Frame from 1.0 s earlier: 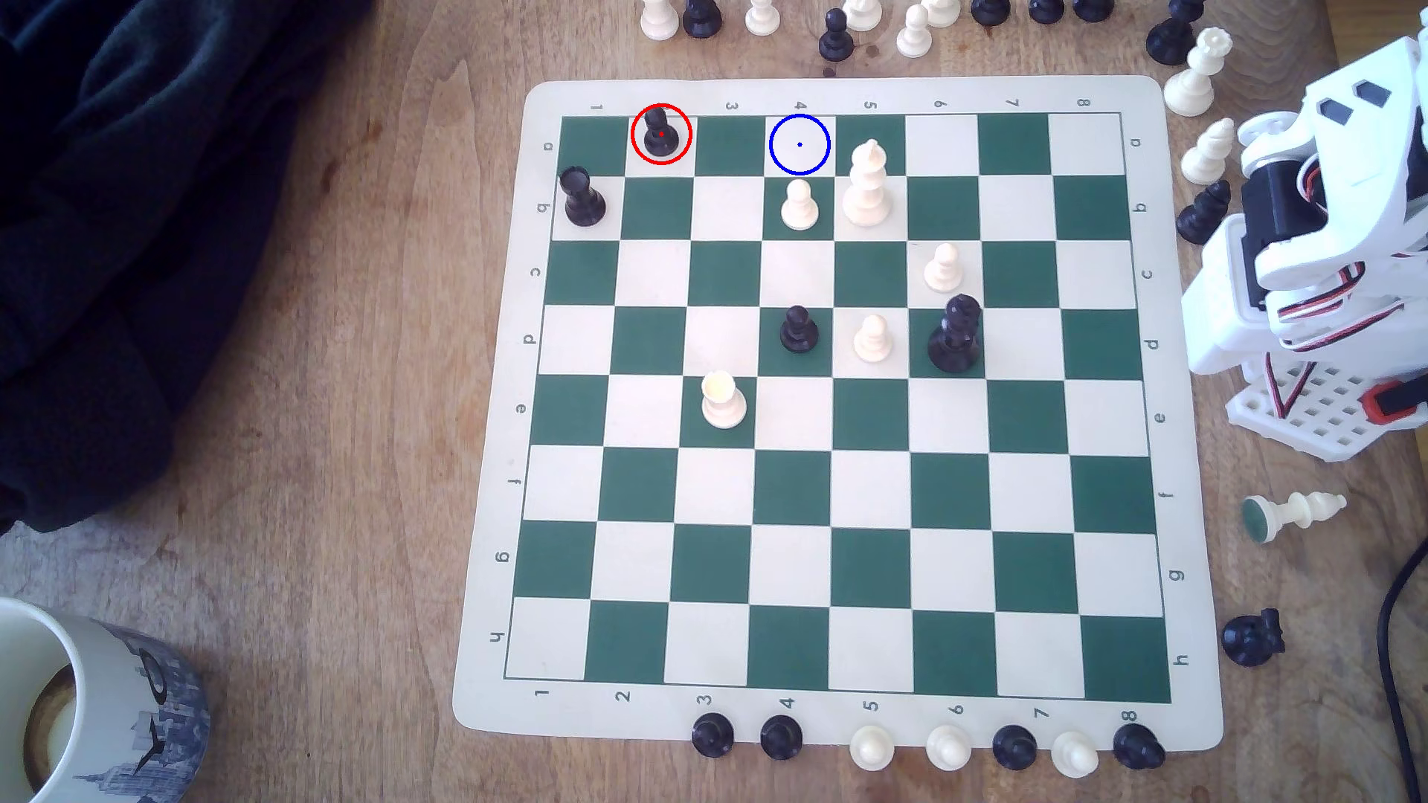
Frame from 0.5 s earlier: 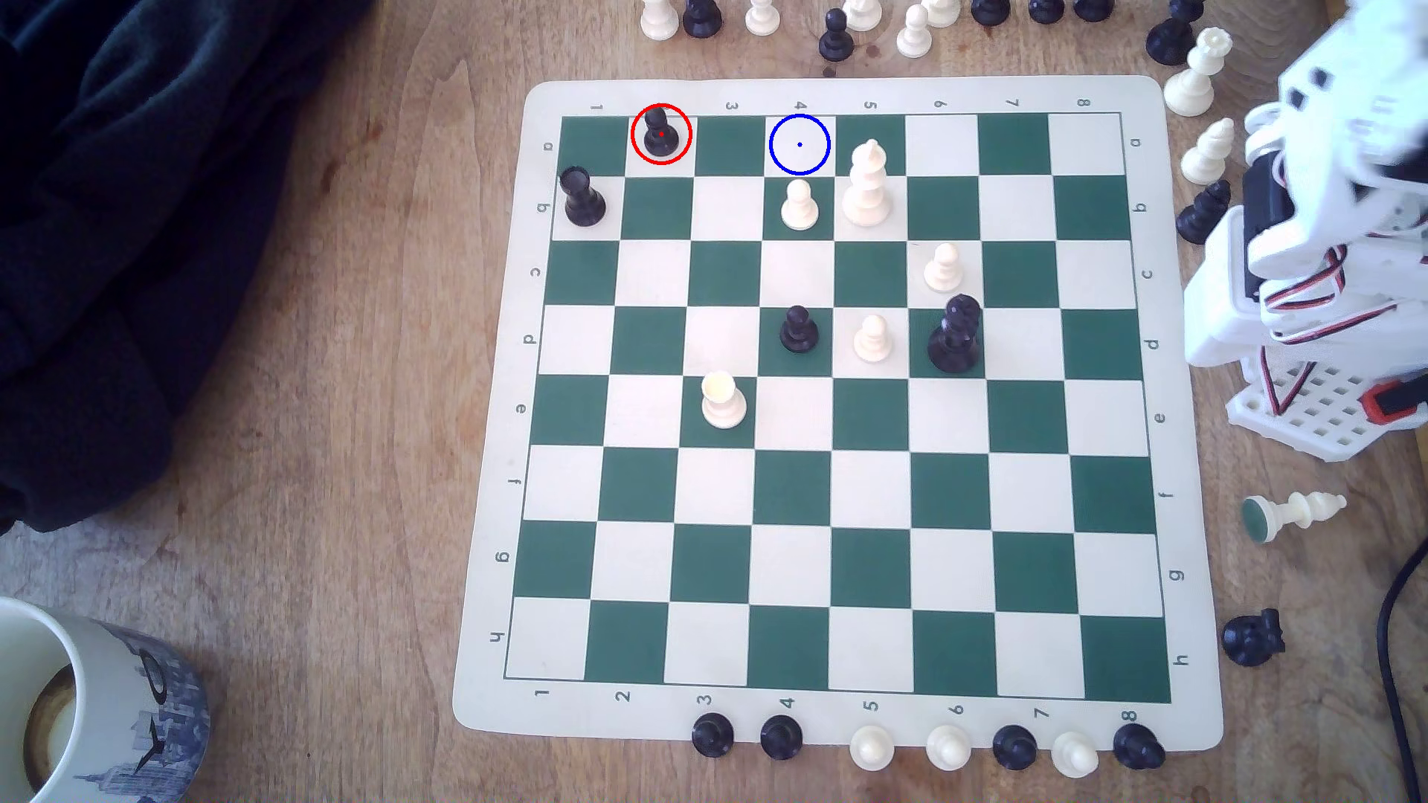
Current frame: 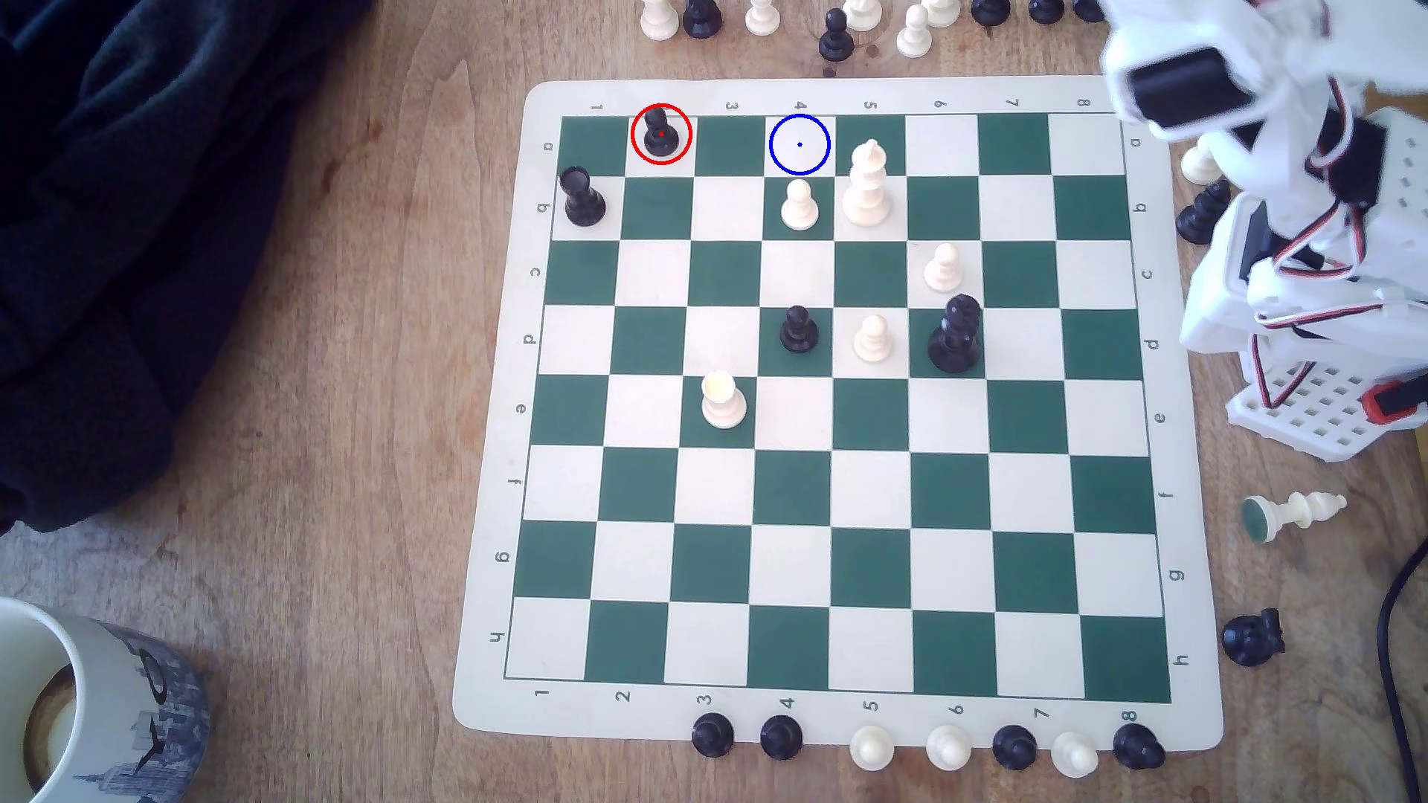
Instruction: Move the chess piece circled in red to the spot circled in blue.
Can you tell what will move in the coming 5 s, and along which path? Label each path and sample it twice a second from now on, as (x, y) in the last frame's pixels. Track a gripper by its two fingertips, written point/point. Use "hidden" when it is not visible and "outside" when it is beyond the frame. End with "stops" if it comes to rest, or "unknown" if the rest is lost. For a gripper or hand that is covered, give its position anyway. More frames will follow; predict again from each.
gripper: outside (848, 13)/(848, 13) (754, 6)/outside (705, 65)/(727, 22) (665, 121)/(686, 80) (679, 144)/(699, 106) (676, 151)/(697, 114) (654, 145)/(675, 108) (632, 145)/(650, 110) (631, 144)/(643, 121) (630, 145)/(635, 136)

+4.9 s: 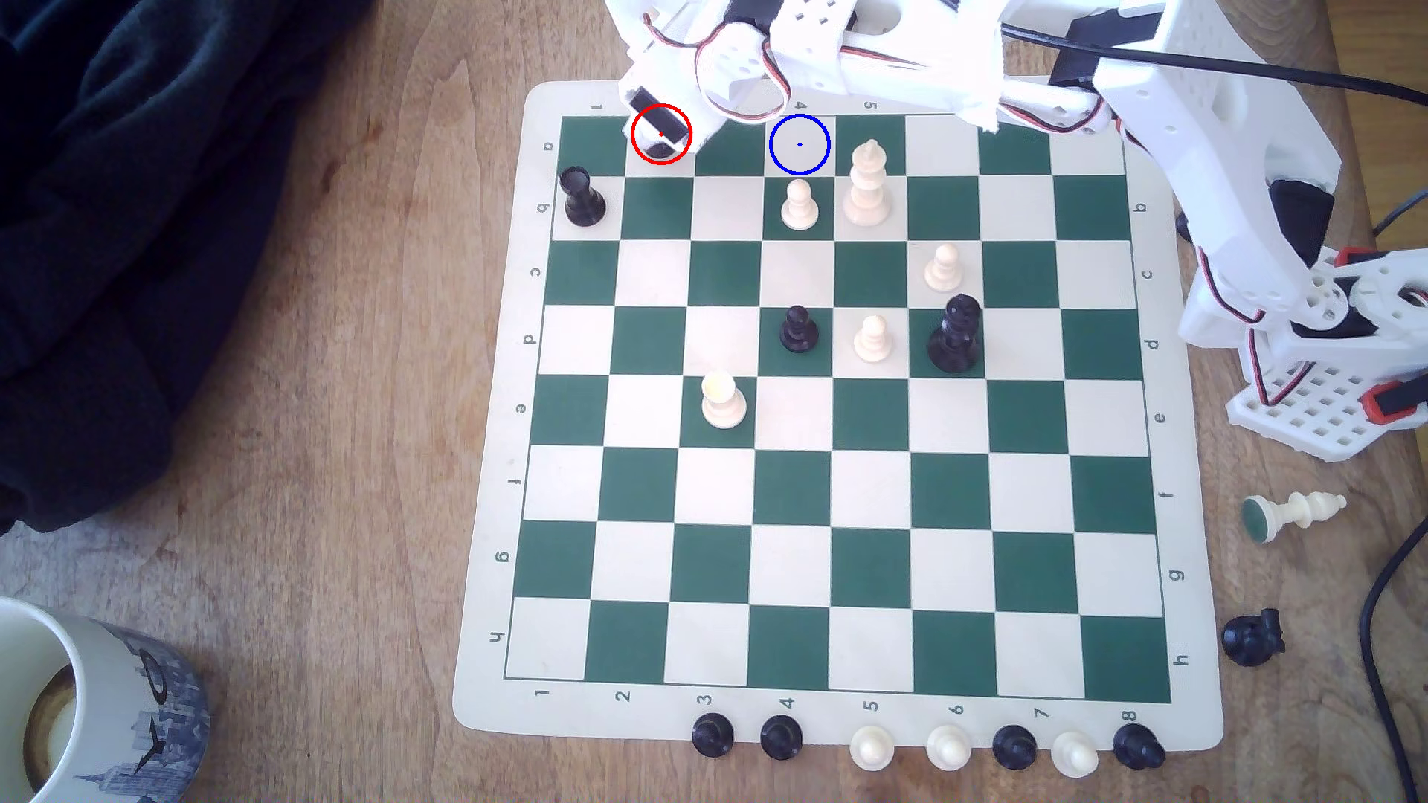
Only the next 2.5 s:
black pawn: (658, 134) (704, 131) (751, 127) (790, 127) (799, 134) (801, 136)
gripper: (630, 144)/(635, 135) (618, 117)/(624, 107) (701, 123)/(706, 113) (758, 131)/(763, 121) stops

